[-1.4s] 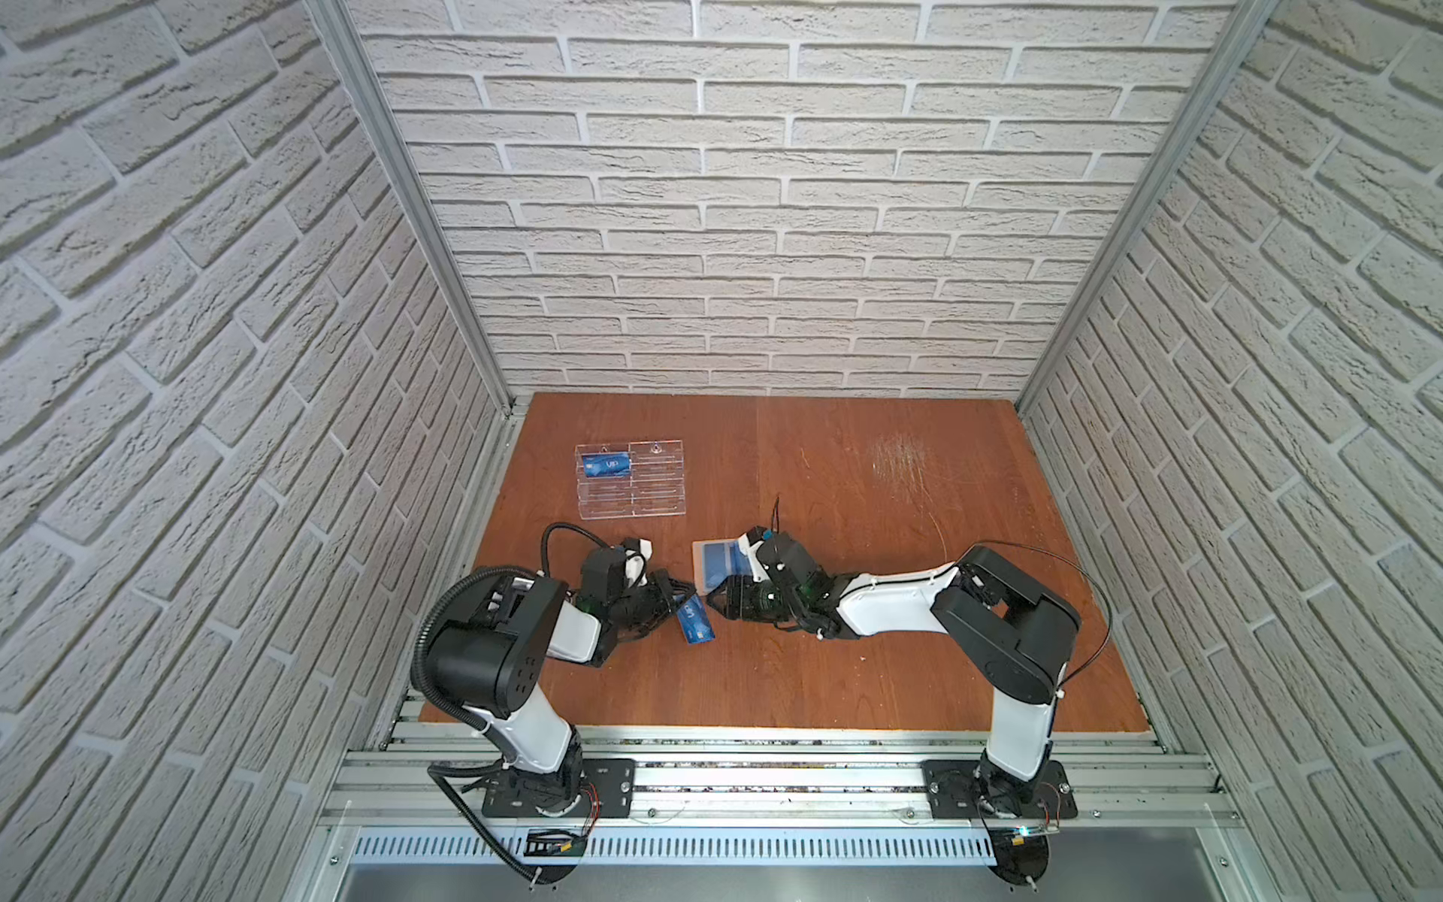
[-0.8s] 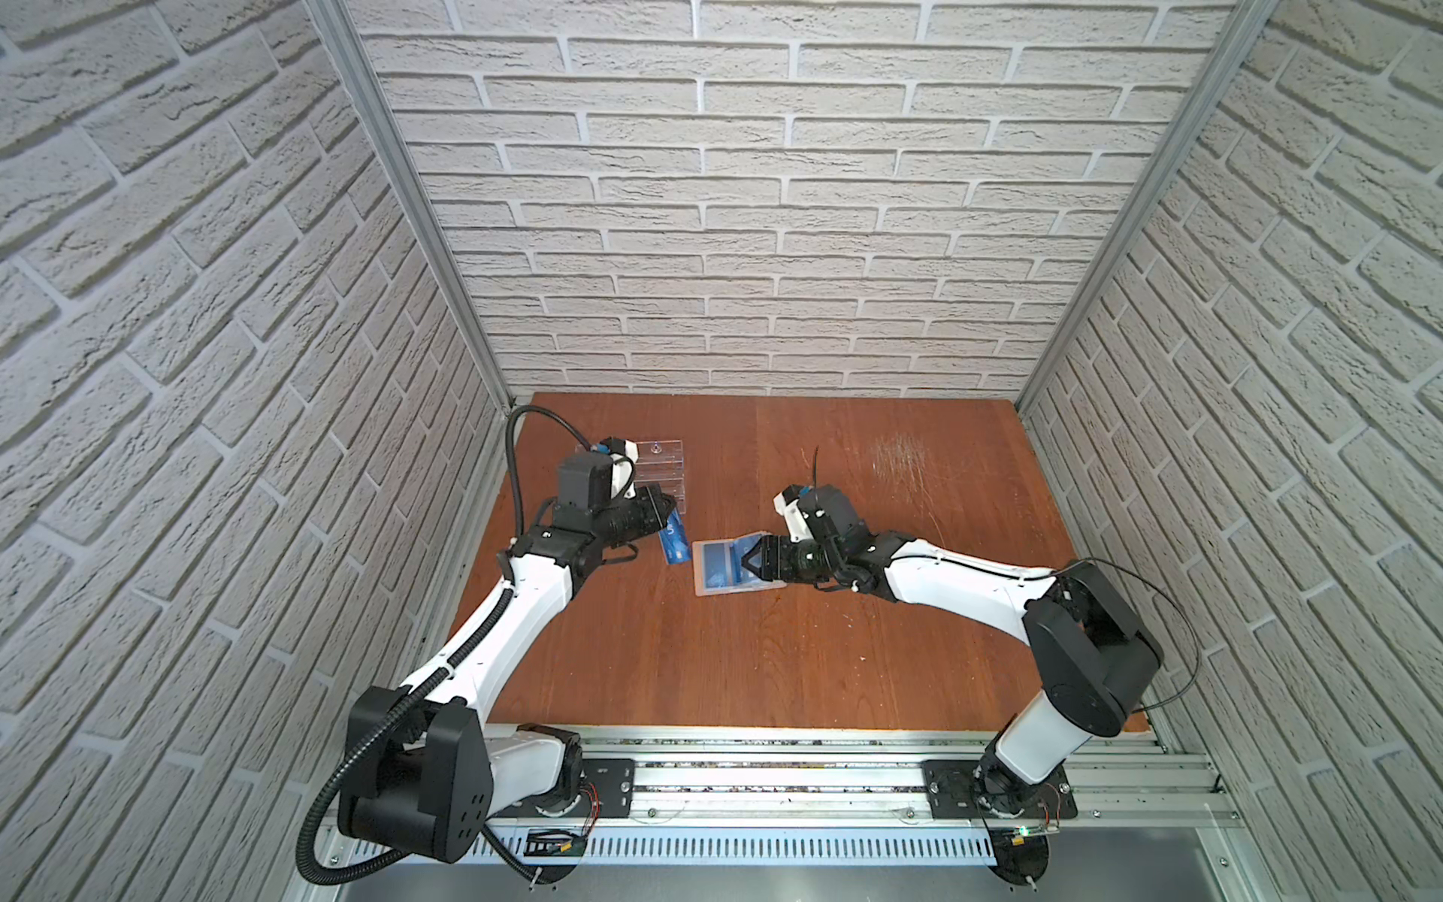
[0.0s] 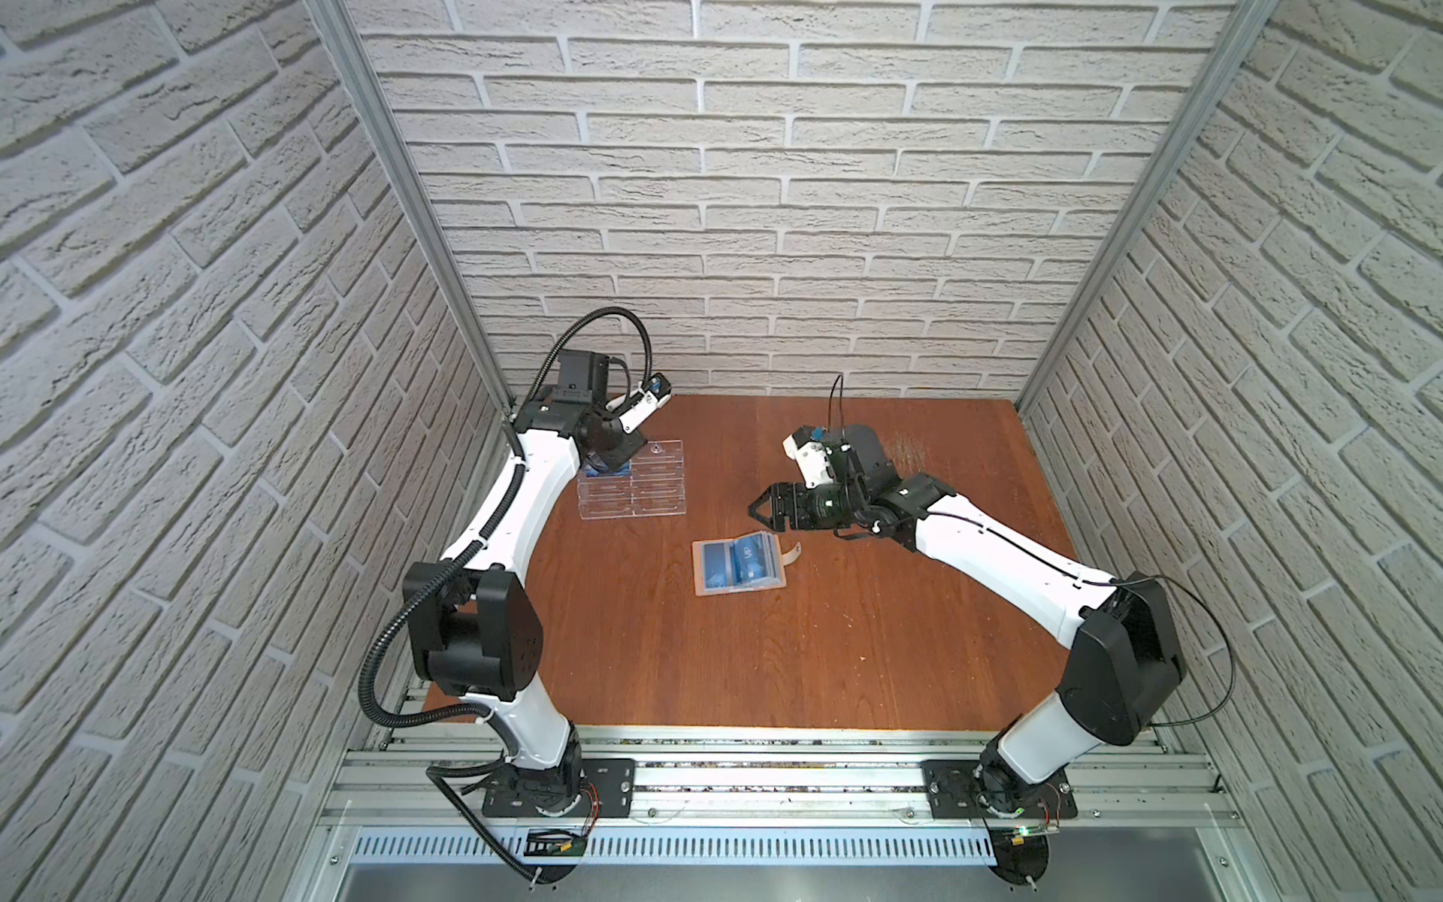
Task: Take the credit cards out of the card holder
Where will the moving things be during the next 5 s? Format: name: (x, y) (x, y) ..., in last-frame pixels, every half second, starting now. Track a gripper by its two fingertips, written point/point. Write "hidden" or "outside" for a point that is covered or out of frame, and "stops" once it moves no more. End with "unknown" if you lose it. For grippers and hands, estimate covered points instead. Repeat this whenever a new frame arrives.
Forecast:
robot's left gripper: (630, 432)/(631, 433) (629, 443)/(629, 444) (636, 452)/(636, 453) (630, 457)/(630, 458) (630, 457)/(630, 459) (630, 459)/(630, 461) (631, 460)/(631, 461) (631, 463)/(631, 464) (631, 460)/(631, 467) (630, 441)/(630, 451) (606, 398)/(640, 442)

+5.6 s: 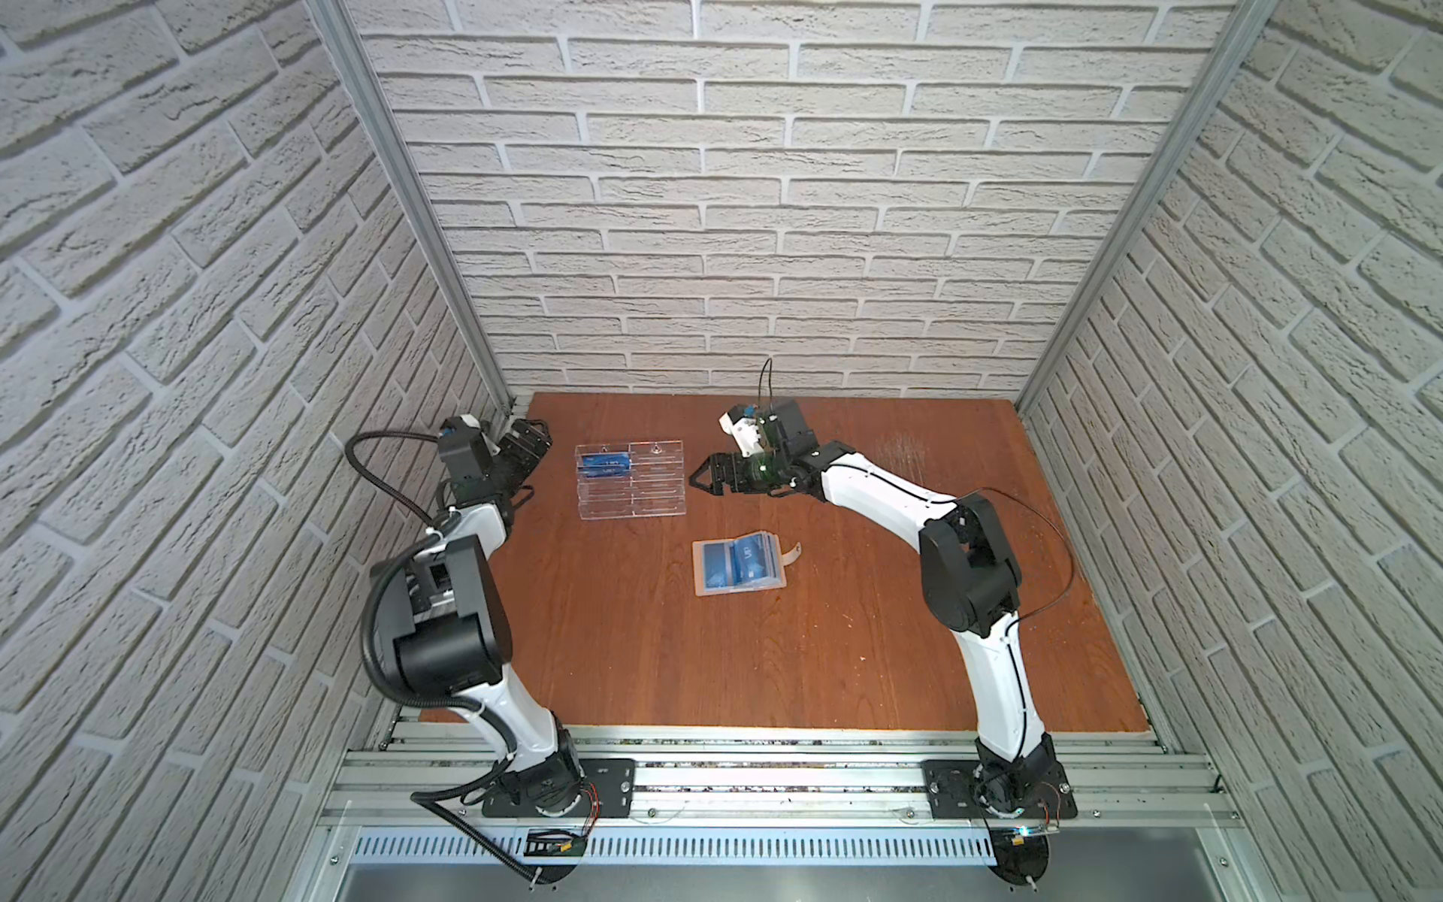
clear acrylic card rack: (631, 478) (631, 478) (643, 481) (667, 483) (691, 485) stops
blue credit card: (604, 465) (604, 465) (617, 467) (641, 469) (666, 471) stops
blue credit card: (604, 462) (604, 462) (617, 463) (641, 465) (666, 467) stops
robot's left gripper: (522, 459)/(547, 423) (554, 464)/(568, 426) (595, 465)/(611, 430) (636, 473)/(656, 441) (640, 467)/(660, 435) (625, 462)/(645, 428) (641, 473)/(661, 437) (641, 477)/(662, 441) (656, 483)/(680, 448) (672, 474)/(695, 439) (678, 470)/(701, 436)
robot's right gripper: (691, 480)/(725, 479) (671, 477)/(705, 478) (672, 467)/(705, 469) (704, 483)/(737, 488) (717, 478)/(753, 481) (729, 465)/(770, 460) (725, 478)/(766, 472) (727, 487)/(769, 480) (734, 481)/(776, 475) (757, 483)/(800, 478) (761, 490)/(804, 486)

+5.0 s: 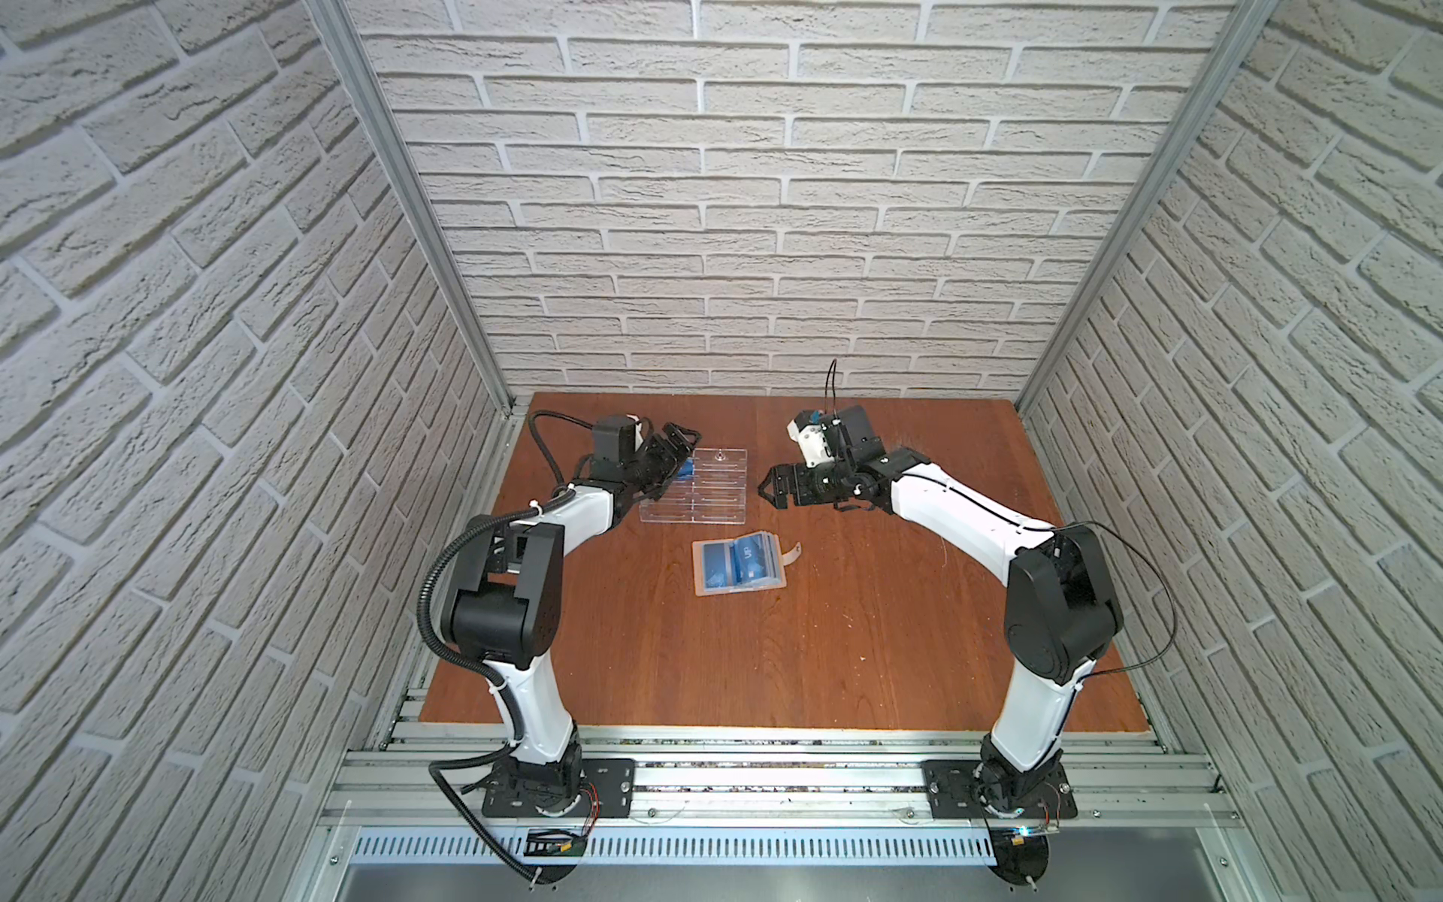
robot's left gripper: (678, 470)/(701, 436) (692, 520)/(720, 489) (711, 543)/(734, 509) (704, 557)/(724, 520) (709, 558)/(728, 522) (704, 564)/(723, 529) (703, 570)/(721, 534) (702, 574)/(721, 538) (702, 567)/(719, 530) stops
robot's right gripper: (761, 490)/(804, 486) (768, 537)/(809, 531) (736, 570)/(771, 569) (725, 564)/(752, 567) (741, 558)/(765, 561) (729, 571)/(751, 575) (720, 577)/(740, 583) (724, 587)/(744, 592) (728, 577)/(748, 581) stops

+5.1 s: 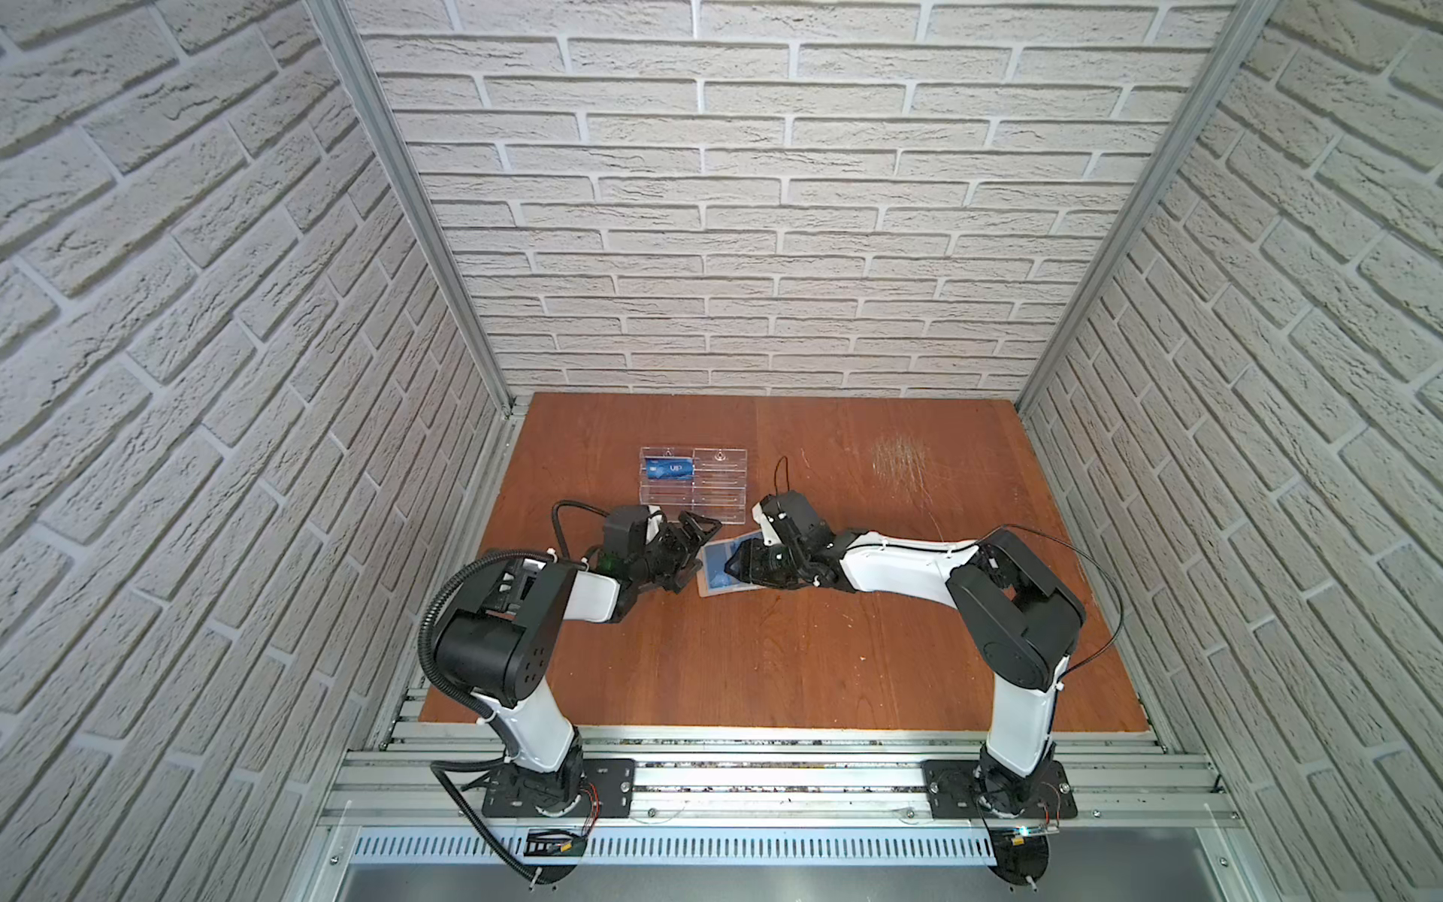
beige card holder wallet: (740, 564) (749, 564) (758, 562) (768, 561) (777, 559) (786, 559) (794, 559) (796, 558) (798, 555) (800, 549) (805, 546)
blue credit card: (719, 566) (728, 566) (738, 564) (748, 563) (757, 561) (765, 561) (774, 561) (777, 560) (780, 556) (782, 547) (791, 543)
robot's left gripper: (702, 563)/(721, 527) (711, 564)/(730, 529) (725, 563)/(740, 535) (734, 560)/(748, 535) (741, 559)/(754, 537) (753, 559)/(763, 542) (761, 560)/(768, 549) (766, 557)/(769, 553) (772, 551)/(773, 550) (777, 540)/(777, 539) (783, 539)/(784, 538)
robot's right gripper: (727, 568)/(747, 572) (730, 569)/(749, 574) (741, 569)/(759, 575) (751, 560)/(769, 566) (779, 554)/(797, 560) (775, 558)/(791, 564) (776, 562)/(792, 569) (777, 563)/(792, 570) (787, 556)/(801, 563) (794, 548)/(808, 557) (793, 538)/(804, 548)

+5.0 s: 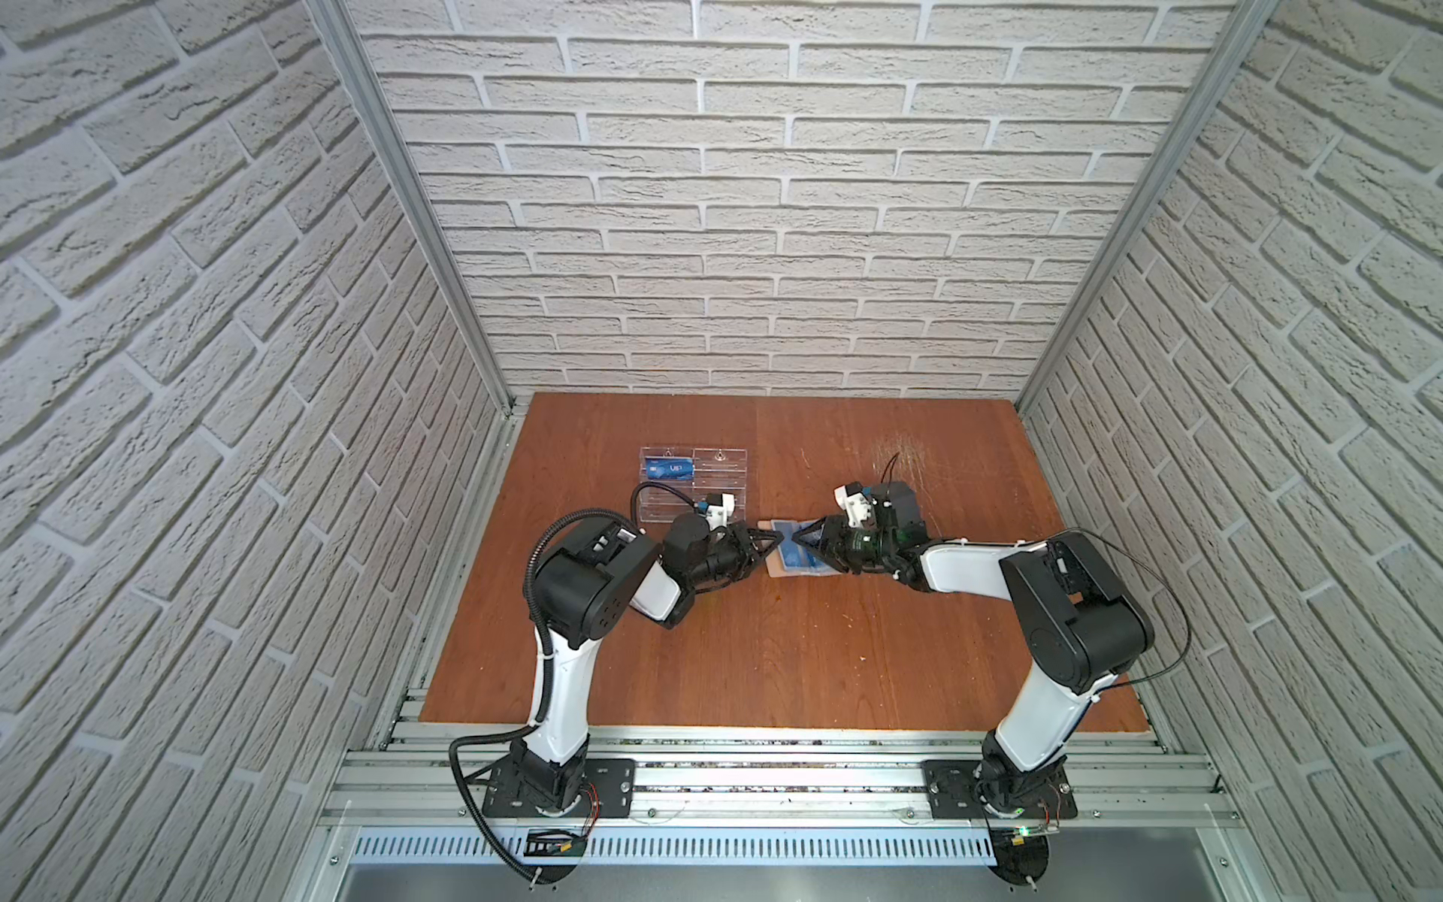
robot's left gripper: (783, 539)/(784, 538) (784, 537)/(785, 535) (784, 531)/(785, 531) (783, 526)/(784, 525) (786, 521)/(786, 520) (786, 521)/(787, 520) (789, 527)/(791, 524) (784, 538)/(787, 534) (768, 544)/(780, 525) (749, 538)/(766, 509) (766, 539)/(786, 510)

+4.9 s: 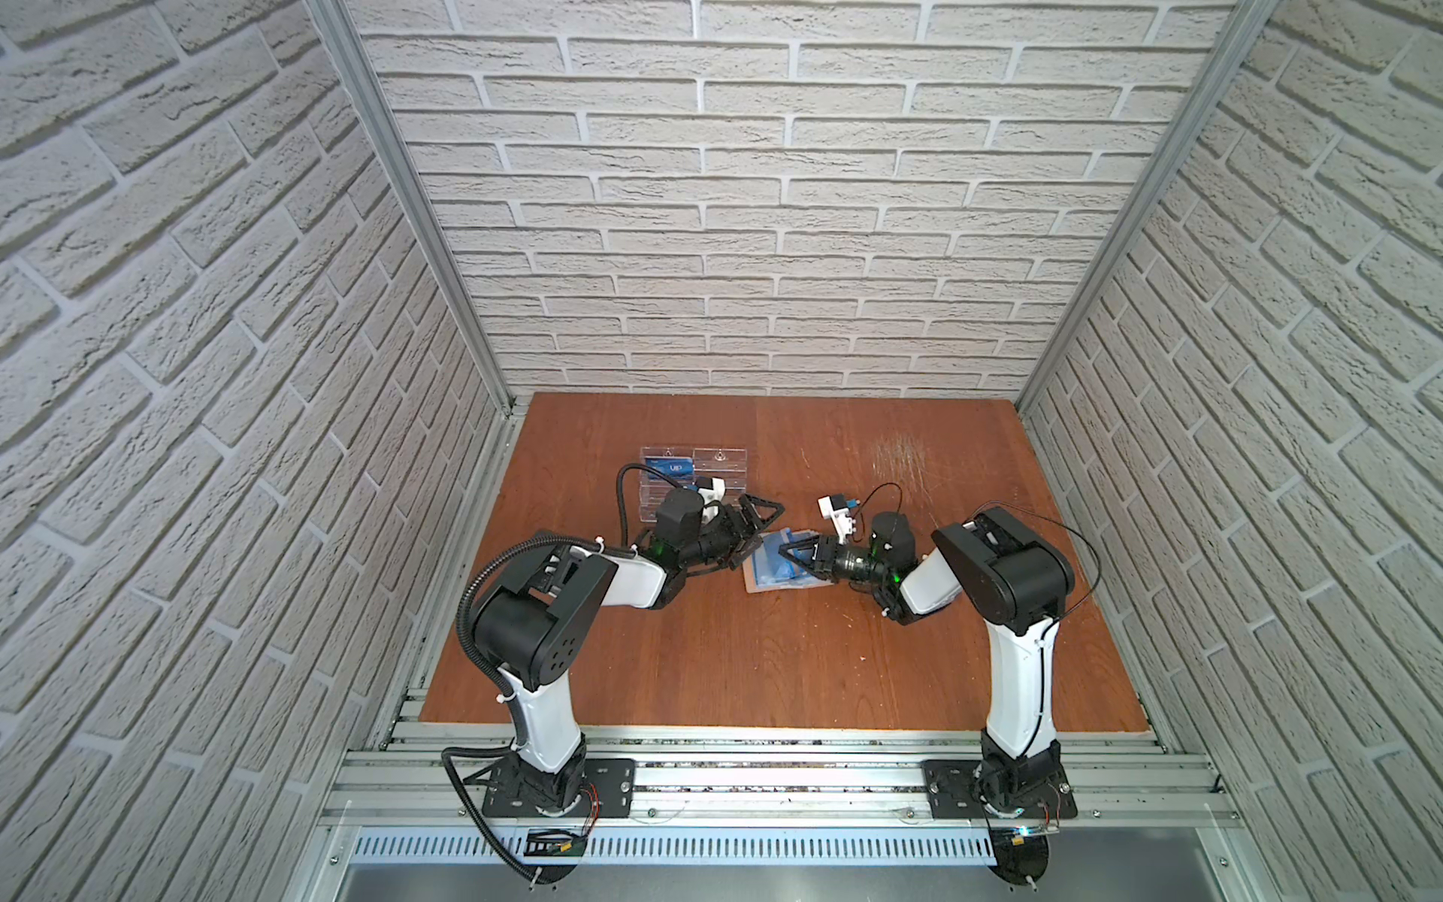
blue credit card: (780, 557) (784, 556) (788, 555) (805, 527) (825, 492) (845, 463) stops
robot's left gripper: (762, 539)/(783, 510) (762, 547)/(784, 517) (758, 553)/(782, 524) (743, 548)/(777, 525) (698, 483)/(746, 469) (719, 490)/(754, 463) (783, 492)/(805, 456) (813, 482)/(823, 444) (832, 478)/(835, 448) (835, 465)/(835, 447) (834, 457)/(834, 456)
robot's right gripper: (780, 551)/(782, 553) (782, 554)/(784, 556) (788, 555)/(789, 555) (803, 549)/(804, 550) (821, 510)/(822, 510) (843, 449)/(845, 450) (866, 446)/(867, 448) (859, 448)/(861, 450) (853, 455)/(854, 457) stops

